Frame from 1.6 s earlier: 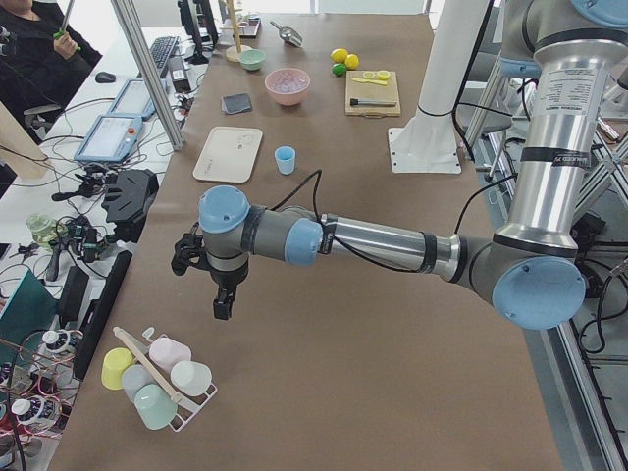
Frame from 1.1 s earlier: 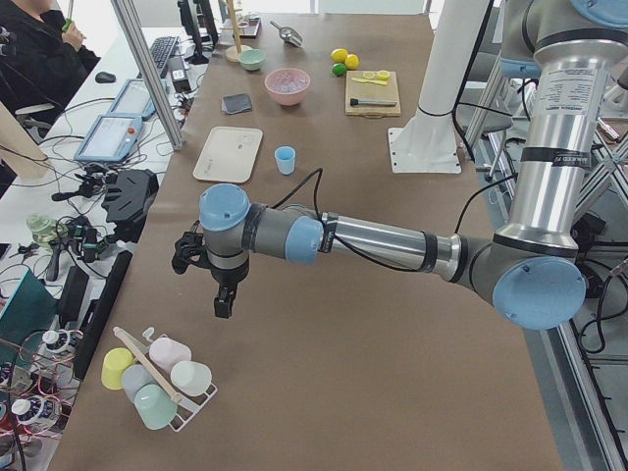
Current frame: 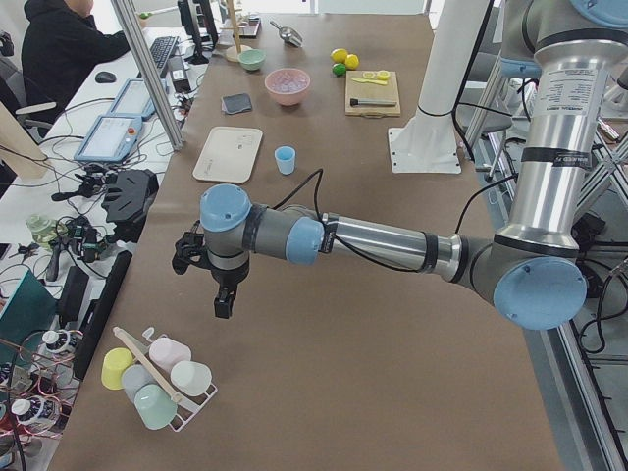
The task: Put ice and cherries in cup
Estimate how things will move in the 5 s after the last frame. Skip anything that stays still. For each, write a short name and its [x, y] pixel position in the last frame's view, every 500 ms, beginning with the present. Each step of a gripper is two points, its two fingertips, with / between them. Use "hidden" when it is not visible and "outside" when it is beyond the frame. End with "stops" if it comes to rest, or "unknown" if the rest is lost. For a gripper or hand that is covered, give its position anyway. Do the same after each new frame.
robot's left gripper: [227, 314]/[238, 280] [230, 317]/[241, 284] [231, 320]/[242, 286] [232, 322]/[242, 288] [229, 325]/[240, 291] [228, 325]/[239, 291] [229, 326]/[240, 292] [230, 327]/[240, 293] [233, 331]/[243, 296] [235, 333]/[245, 299] [238, 337]/[248, 302]
robot's right gripper: [304, 3]/outside [288, 34]/[282, 27] [285, 66]/[280, 58] [290, 83]/[285, 73] [291, 89]/[286, 78] [292, 89]/[287, 78] [292, 89]/[288, 80] stops

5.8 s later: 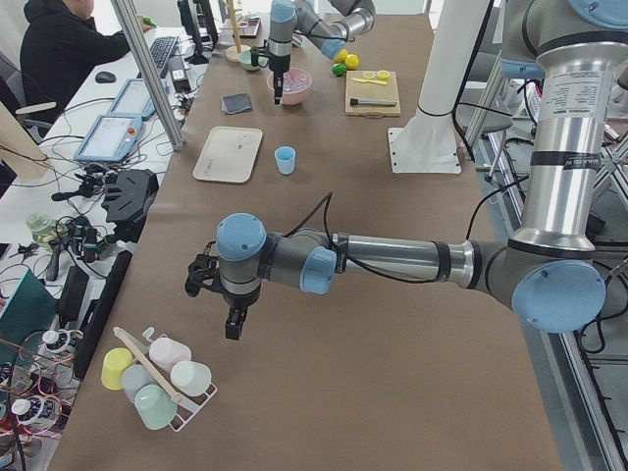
clear ice cube: [277, 103] [281, 132] [284, 150] hidden hidden hidden hidden hidden hidden hidden hidden
robot's left gripper: [236, 333]/[247, 298] [234, 330]/[245, 296] [234, 328]/[245, 295] [234, 330]/[245, 296] [233, 328]/[244, 295] [230, 325]/[242, 292] stops
robot's right gripper: [277, 108]/[277, 104] [282, 143]/[282, 138] [281, 153]/[281, 148] [282, 156]/[282, 150] [278, 137]/[277, 123] [282, 91]/[279, 81] [288, 85]/[285, 77] [292, 88]/[289, 80] [294, 93]/[291, 84] [294, 93]/[291, 86] [293, 92]/[292, 89]

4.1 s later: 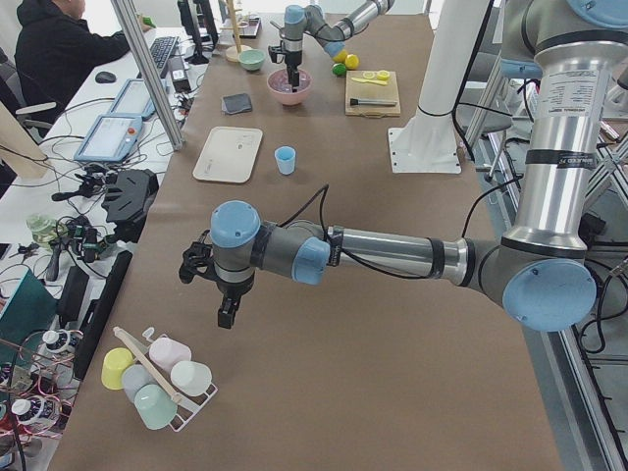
clear ice cube: [294, 88] [293, 87] [291, 86] [289, 85] [285, 113] [282, 131] hidden hidden hidden hidden hidden
robot's right gripper: [294, 93]/[291, 84] [294, 93]/[292, 87] [293, 92]/[292, 89] [289, 86]/[288, 83] [282, 100]/[281, 97] [281, 142]/[281, 139] [282, 152]/[281, 149] [279, 153]/[278, 143] [266, 119]/[267, 106] [269, 85]/[271, 75] [279, 82]/[279, 72]

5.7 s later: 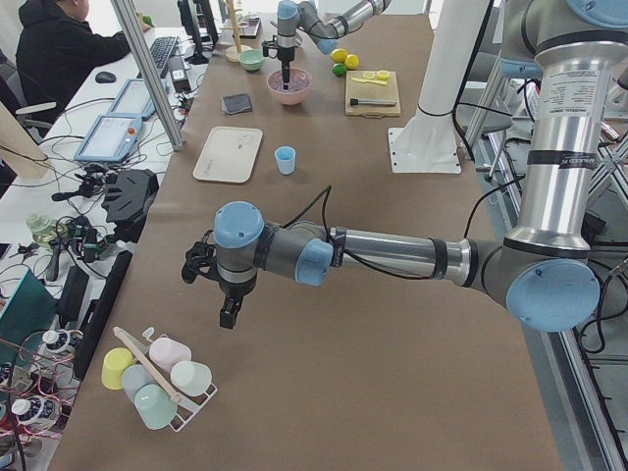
clear ice cube: [289, 89] [289, 89] [289, 89] [289, 89] [288, 92] [288, 95] [284, 122] [282, 146] hidden hidden hidden
robot's left gripper: [231, 323]/[243, 290] [232, 324]/[244, 291] [232, 324]/[244, 291] [235, 327]/[247, 294] [235, 329]/[247, 295] [235, 327]/[247, 294] [235, 328]/[247, 295] [235, 328]/[247, 294] [234, 326]/[247, 293] [233, 325]/[246, 292] [230, 307]/[244, 276]
robot's right gripper: [287, 91]/[286, 81] [289, 96]/[287, 86] [289, 95]/[288, 89] [288, 93]/[288, 89] [289, 88]/[289, 85] [288, 90]/[288, 87] [281, 132]/[281, 128] [282, 148]/[282, 143] [283, 150]/[283, 145] [283, 152]/[283, 143] [274, 120]/[274, 108]

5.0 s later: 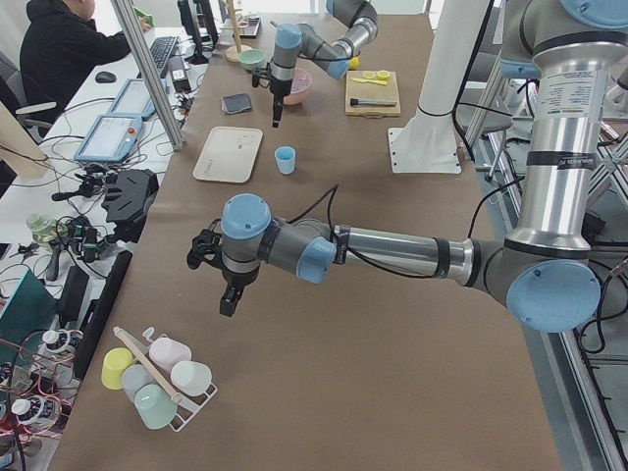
dark red cherries: hidden [265, 240] [265, 240] [265, 240] [265, 240] [265, 240] [265, 240] [261, 228] [256, 211] [261, 170] [272, 143]
robot's left gripper: [230, 305]/[244, 274] [238, 251]/[252, 226] [258, 229]/[268, 207] [253, 244]/[263, 222] [257, 250]/[266, 229] [259, 249]/[266, 230] [260, 246]/[265, 234] [261, 242]/[263, 237] [253, 218]/[254, 215] [253, 160]/[253, 157] [272, 142]/[273, 140]
robot's right gripper: [273, 116]/[274, 104] [277, 45]/[274, 37] [296, 9]/[290, 3] [306, 2]/outside [307, 0]/outside [309, 2]/outside [312, 5]/outside stops

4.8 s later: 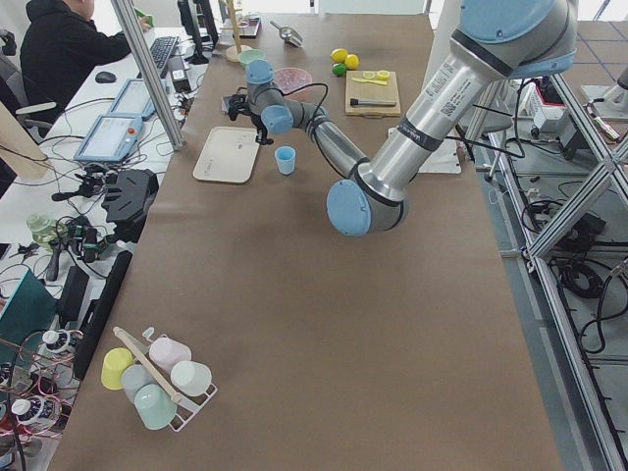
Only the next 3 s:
dark red cherries: [267, 141] [277, 146] [283, 149] [284, 152] stops
robot's left gripper: [264, 145]/[264, 142] [277, 146]/[278, 143] [280, 155]/[281, 150] [273, 168]/[277, 148] [253, 225]/[259, 201] [229, 303]/[239, 271] [232, 317]/[242, 283]

